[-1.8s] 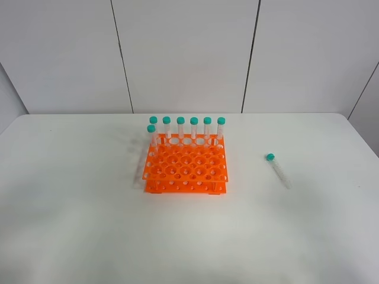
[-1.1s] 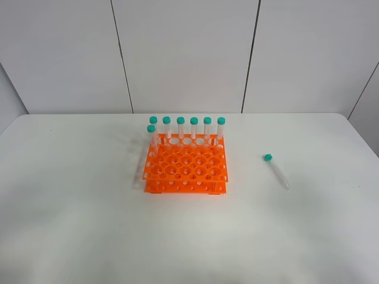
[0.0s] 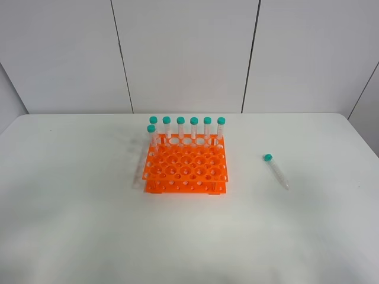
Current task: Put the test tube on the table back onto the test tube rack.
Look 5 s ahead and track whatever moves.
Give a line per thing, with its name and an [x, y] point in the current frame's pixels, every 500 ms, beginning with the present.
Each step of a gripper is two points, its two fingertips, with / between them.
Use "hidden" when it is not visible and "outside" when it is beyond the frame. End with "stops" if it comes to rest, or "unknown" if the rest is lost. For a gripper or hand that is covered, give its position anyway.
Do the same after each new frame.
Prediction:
right gripper: outside outside outside outside outside [291, 105]/[324, 100] [279, 148]/[308, 143] [271, 173]/[298, 168] [269, 181]/[295, 176] [268, 185]/[295, 180] [269, 184]/[294, 180]

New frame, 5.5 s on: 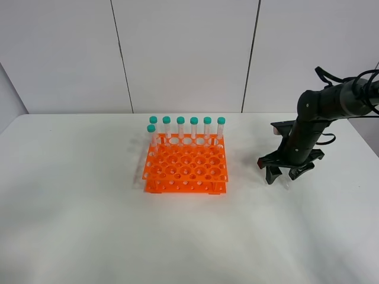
clear test tube with teal cap: [277, 172] [277, 172] [277, 172] [277, 172] [277, 160] [274, 129] [263, 113] [225, 95] [204, 81] [204, 96] [204, 126]
right gripper: [269, 183]/[293, 179] [269, 186]/[291, 182] [275, 185]/[287, 182] [277, 185]/[285, 183] [278, 174]/[286, 172] [275, 143]/[281, 141] [265, 128]/[271, 126] [229, 110]/[234, 106] [205, 96]/[211, 91] [201, 114]/[210, 107] [201, 146]/[212, 138]

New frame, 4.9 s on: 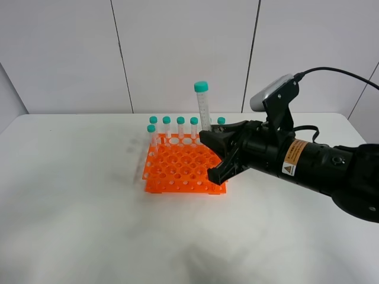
clear test tube with teal cap: [205, 116] [205, 137] [205, 140] [205, 140] [206, 141] [206, 143] [206, 143] [207, 144] stops
left gripper: outside outside outside outside outside [90, 130]/[60, 111] [127, 105]/[95, 94] [163, 110]/[131, 94] [200, 121]/[168, 97] [228, 125]/[200, 98] [241, 127]/[215, 99]
right gripper: [201, 136]/[212, 128] [201, 157]/[212, 149] [202, 160]/[213, 152] [202, 160]/[213, 152] [202, 161]/[213, 153] [203, 162]/[214, 154] [203, 162]/[214, 154] [204, 164]/[215, 156] stops

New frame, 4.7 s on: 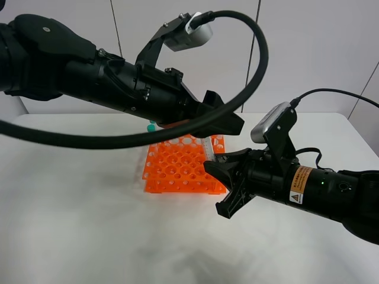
left gripper: [242, 127]/[216, 99] [240, 127]/[215, 100] [230, 123]/[217, 111] [226, 121]/[219, 115] stops
right gripper: [205, 166]/[216, 157] [205, 164]/[216, 157] [205, 163]/[217, 155] [205, 162]/[217, 154] [205, 162]/[217, 154] [199, 164]/[220, 147] [203, 169]/[226, 151] [219, 181]/[241, 165] [251, 178]/[255, 164] [269, 171]/[262, 156] [279, 171]/[273, 155]

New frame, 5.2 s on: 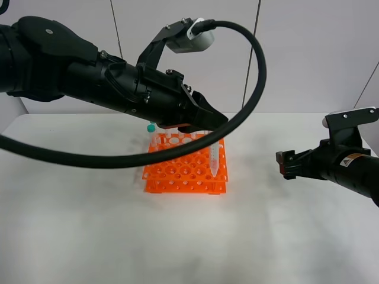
left gripper: [227, 123]/[220, 117] [228, 128]/[221, 122] [229, 130]/[221, 124] [228, 131]/[221, 125] [228, 131]/[221, 125] [228, 131]/[221, 125] [228, 131]/[221, 125] [228, 131]/[221, 125] [228, 131]/[221, 125] [227, 132]/[220, 126] [223, 130]/[218, 123]
right gripper: [283, 171]/[277, 156] [289, 166]/[281, 156] [304, 150]/[297, 144] [327, 131]/[318, 123] [349, 112]/[338, 102] [378, 112]/[368, 101] outside outside outside outside outside

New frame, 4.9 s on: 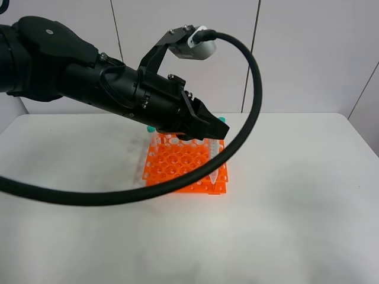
clear test tube with teal cap: [214, 153] [201, 134] [188, 121] [177, 122] [169, 121] [167, 121] [166, 121] [167, 125] [167, 133] [168, 143] [168, 144]
left gripper: [227, 133]/[220, 126] [211, 121]/[211, 112] [200, 113]/[202, 104] [196, 113]/[192, 108] [187, 112]/[183, 108] [185, 111]/[181, 107] [183, 111]/[178, 107] [183, 115]/[179, 111] [184, 122]/[180, 118] [185, 133]/[181, 128] [185, 133]/[181, 128]

